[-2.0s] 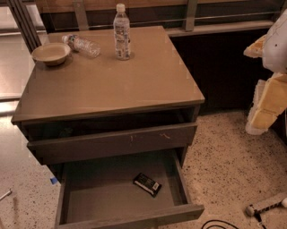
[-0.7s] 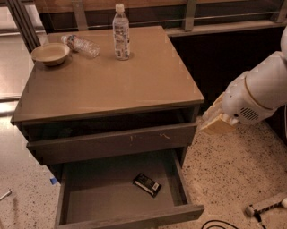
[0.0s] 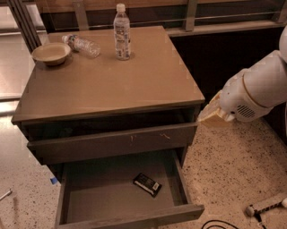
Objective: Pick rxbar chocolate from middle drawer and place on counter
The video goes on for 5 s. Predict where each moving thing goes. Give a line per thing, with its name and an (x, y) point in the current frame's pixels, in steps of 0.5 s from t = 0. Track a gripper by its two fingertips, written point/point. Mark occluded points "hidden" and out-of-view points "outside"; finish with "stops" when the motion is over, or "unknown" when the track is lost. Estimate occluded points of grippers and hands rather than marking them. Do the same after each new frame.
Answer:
robot gripper: (200, 123)/(198, 119) (195, 133)/(194, 129) (176, 152)/(175, 149) (162, 162)/(162, 159) (162, 158)/(162, 155) (155, 166)/(156, 162) (145, 177)/(147, 173) (142, 182)/(144, 178) (139, 187)/(141, 182) (138, 194)/(145, 181) (138, 200)/(150, 179)

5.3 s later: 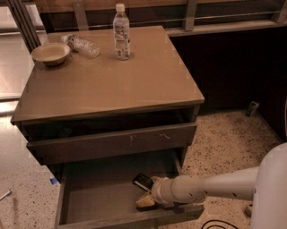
robot gripper: (137, 205)/(152, 178) (137, 203)/(152, 177) (137, 200)/(152, 175) (136, 196)/(152, 173) (137, 193)/(151, 172) (140, 186)/(150, 173) (141, 185)/(150, 173) (141, 186)/(150, 173) (141, 187)/(149, 174) (140, 184)/(147, 170) (140, 184)/(145, 169)

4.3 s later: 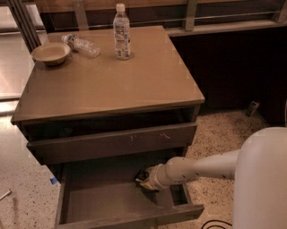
black rxbar chocolate bar: (148, 181) (148, 180) (146, 182) (144, 184) (142, 180) (137, 171) (132, 161) (129, 148) (122, 129) (118, 112) (113, 89)
robot gripper: (140, 184)/(148, 170) (140, 184)/(146, 169) (140, 187)/(143, 172) (138, 189)/(140, 173) (135, 187)/(136, 169) (129, 178)/(131, 159) (124, 169)/(125, 149) (121, 156)/(122, 136) (113, 137)/(114, 116) (109, 119)/(111, 99) (103, 93)/(107, 76)

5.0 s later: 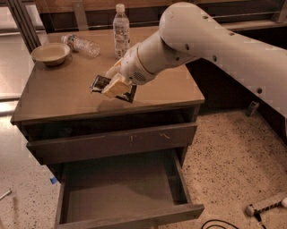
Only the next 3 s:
black rxbar chocolate bar: (113, 89) (111, 83) (108, 78) (112, 84) (113, 87) (113, 88) (113, 89)
robot gripper: (103, 93)/(107, 76) (101, 88)/(105, 71) (99, 82)/(103, 66) (102, 88)/(107, 72) (104, 90)/(109, 75) stops

